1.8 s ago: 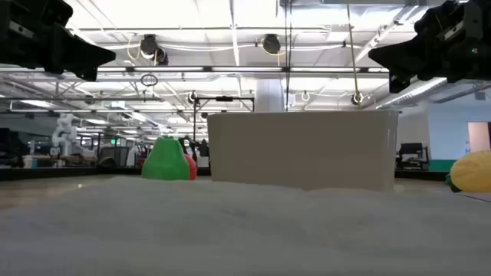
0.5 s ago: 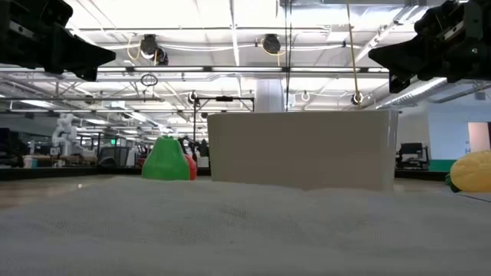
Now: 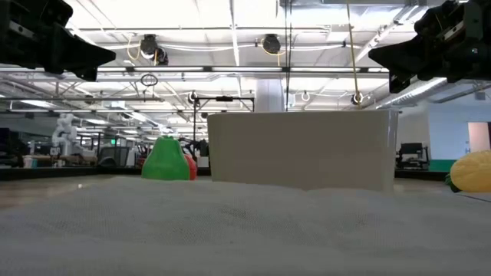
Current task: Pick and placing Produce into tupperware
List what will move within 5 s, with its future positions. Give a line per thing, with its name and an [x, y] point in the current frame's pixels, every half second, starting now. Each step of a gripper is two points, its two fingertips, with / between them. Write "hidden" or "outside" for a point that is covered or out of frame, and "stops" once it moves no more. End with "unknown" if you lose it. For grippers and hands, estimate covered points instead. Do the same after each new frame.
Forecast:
robot's left gripper: [114, 56]/[114, 56] [114, 56]/[114, 56] [114, 55]/[114, 55] [116, 35]/[116, 35] [122, 38]/[122, 38] [124, 56]/[124, 55] [137, 64]/[137, 64] [170, 65]/[170, 65] [204, 71]/[204, 71] [201, 92]/[201, 91] [188, 115]/[187, 115]

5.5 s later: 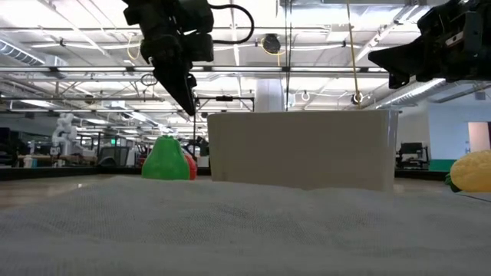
red toy fruit: [183, 168] [183, 168] [183, 168] [183, 168] [183, 168] [183, 168] [183, 168] [180, 167] [183, 159] [206, 122] [242, 90]
robot's left gripper: [195, 116]/[192, 112] [191, 133]/[182, 126] [195, 155]/[182, 152] [197, 167]/[185, 166] [193, 172]/[180, 173] [190, 181]/[176, 183] [195, 179]/[184, 182] [192, 179]/[183, 182] [190, 171]/[181, 174] [220, 129]/[212, 128] [258, 89]/[254, 84]

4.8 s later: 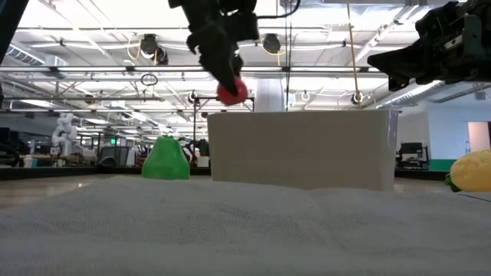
red toy fruit: [232, 91] [257, 89] [277, 92] [290, 103] [295, 101] [295, 115] [280, 124] hidden hidden hidden hidden
robot's left gripper: [244, 99]/[239, 96] [276, 76]/[272, 71] [292, 116]/[279, 114] [311, 107]/[291, 111] [316, 91]/[306, 87] [307, 129]/[297, 125] [297, 135]/[282, 133] [295, 144]/[281, 142] [291, 159]/[275, 160] [288, 169]/[268, 171] [290, 168]/[271, 170]

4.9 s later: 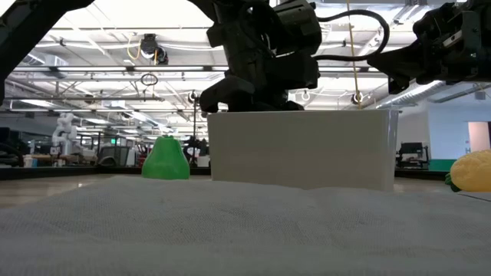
robot's left gripper: [290, 168]/[271, 170] [291, 168]/[270, 170] [291, 168]/[270, 170] [289, 168]/[272, 170] [287, 168]/[272, 171] [284, 168]/[273, 172] [289, 158]/[276, 164] [288, 109]/[274, 108] [256, 102]/[256, 102] [253, 48]/[253, 48] [234, 1]/[234, 1]

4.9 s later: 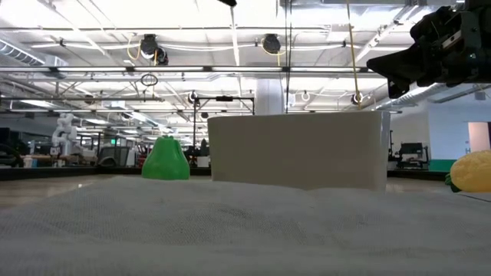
robot's left gripper: [235, 5]/[235, 5] [245, 11]/[245, 11] [224, 29]/[224, 29] [199, 49]/[199, 49] [179, 47]/[179, 47] [153, 23]/[152, 23] [154, 31]/[154, 31] [134, 34]/[134, 34] [130, 52]/[130, 52] stops
robot's right gripper: [367, 66]/[367, 66] [367, 66]/[367, 66] [367, 67]/[367, 67] [367, 66]/[367, 66] [367, 66]/[367, 66] [367, 66]/[367, 66] [367, 66]/[367, 66] [367, 66]/[367, 66] [367, 65]/[367, 65] [368, 60]/[368, 60] [367, 54]/[367, 54]

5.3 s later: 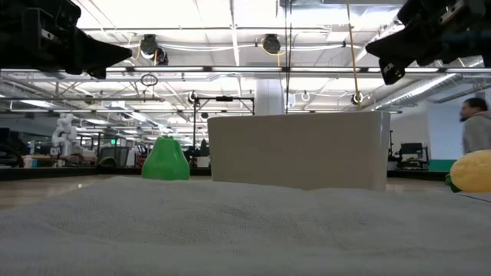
robot's right gripper: [367, 48]/[367, 48] [373, 48]/[373, 48] [403, 61]/[403, 61] [410, 51]/[403, 55] [422, 67]/[395, 80] [432, 106]/[390, 108] [468, 103]/[410, 104] [443, 74]/[427, 110] [436, 103]/[467, 135] [447, 125]/outside [439, 131]/[488, 159]

